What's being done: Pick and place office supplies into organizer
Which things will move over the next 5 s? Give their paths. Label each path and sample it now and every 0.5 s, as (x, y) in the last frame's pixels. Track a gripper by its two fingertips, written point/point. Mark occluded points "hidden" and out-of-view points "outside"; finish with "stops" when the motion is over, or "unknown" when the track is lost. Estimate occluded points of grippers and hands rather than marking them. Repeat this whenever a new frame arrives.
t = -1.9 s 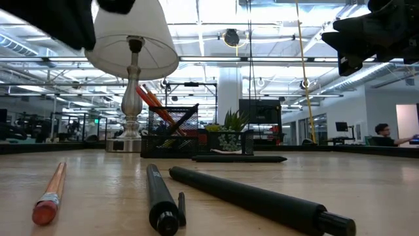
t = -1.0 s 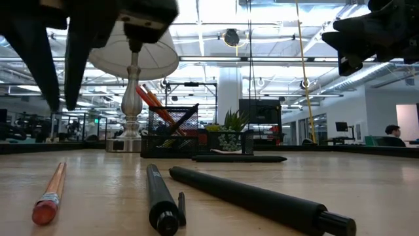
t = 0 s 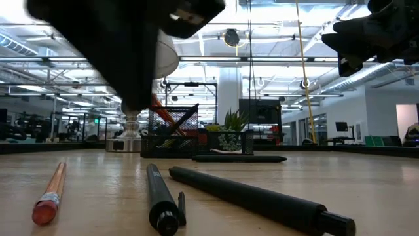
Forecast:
orange pencil with red eraser: (51, 193) (51, 193) (51, 193) (51, 193) (51, 193) (51, 193) (51, 193) (42, 195) (30, 197) (59, 192) (79, 169)
robot's left gripper: (146, 101)/(137, 102) (34, 81)/(13, 74) (61, 117)/(10, 113) (80, 131)/outside (84, 171)/outside (78, 201)/outside (82, 202)/outside (44, 211)/(17, 216) (55, 210)/(27, 216) (115, 195)/(105, 198) (104, 183)/(92, 188)

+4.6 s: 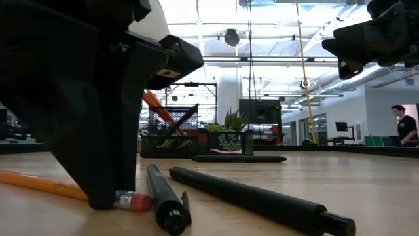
orange pencil with red eraser: (67, 191) (82, 163) (97, 136) (113, 109) (138, 56) (161, 30) (177, 42) (183, 61) (183, 79) (184, 99) (185, 118)
robot's left gripper: (119, 193)/(109, 197) (103, 178)/(92, 183) (155, 102)/(150, 103) (191, 77)/(190, 78) (203, 22)/(204, 21) outside (197, 3)/(197, 3) (196, 27)/(196, 27) (191, 39)/(191, 39) (188, 41)/(188, 40) (187, 23)/(185, 18)

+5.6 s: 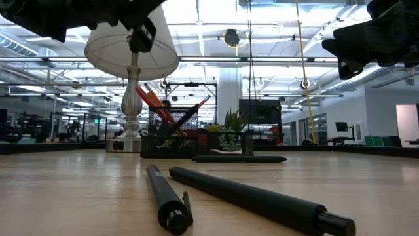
black pen: (239, 159) (239, 159) (239, 159) (239, 159) (239, 159) (240, 159) (243, 159) (245, 159) (247, 159) (245, 159) (233, 153)
robot's right gripper: (333, 42)/(324, 50) (333, 42)/(324, 50) (317, 17)/(312, 26) (271, 32)/(269, 39) (218, 86)/(217, 88) (215, 127)/(214, 127) (206, 145)/(206, 144) (206, 159)/(206, 157) (214, 162)/(214, 160) (214, 161)/(214, 161) (192, 153)/(193, 153)

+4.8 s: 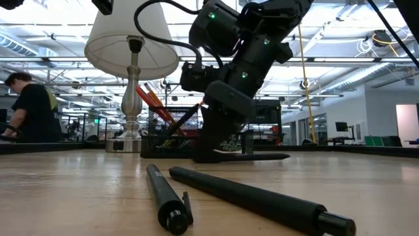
black pen: (241, 157) (221, 147) (217, 159) (217, 159) (217, 159) (215, 159) (206, 159) (204, 160) stops
robot's right gripper: (201, 157)/(201, 157) (178, 134)/(179, 134) (187, 91)/(187, 91) (210, 141)/(202, 136) (202, 155)/(195, 150) (206, 164)/(201, 161) (182, 158)/(180, 156) (168, 145)/(167, 145) (174, 129)/(173, 129) (178, 138)/(173, 135) (191, 178)/(185, 173)

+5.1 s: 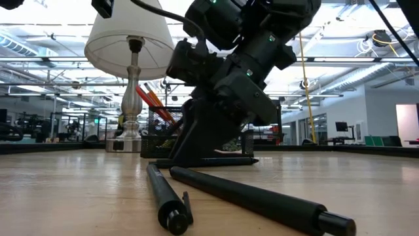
black pen: (204, 162) (198, 161) (207, 161) (202, 161) (200, 161) (201, 161) (202, 161) (199, 145) (182, 96) (173, 67) (175, 70)
robot's right gripper: (192, 180)/(187, 177) (185, 176)/(184, 176) (175, 148)/(174, 148) (186, 136)/(186, 136) (178, 150)/(175, 148) (204, 165)/(201, 163) (212, 168)/(210, 168) (197, 146)/(196, 145) (182, 87)/(182, 88) (159, 57)/(159, 57) (179, 50)/(179, 51)

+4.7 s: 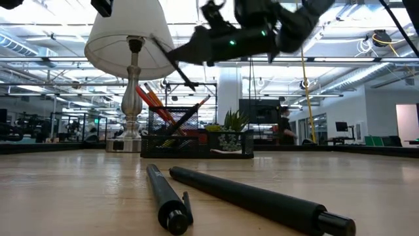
black pen: (173, 63) (176, 74) (167, 87) (171, 111) (172, 121) stops
robot's right gripper: (168, 55)/(168, 55) (174, 60)/(174, 60) (165, 78)/(166, 78) (161, 83)/(164, 84) (164, 63)/(166, 64) (219, 30)/(217, 37) (293, 27)/(286, 37) (310, 27)/(300, 41) (318, 36)/(310, 50) (261, 74)/(259, 85) (188, 68)/(194, 72)

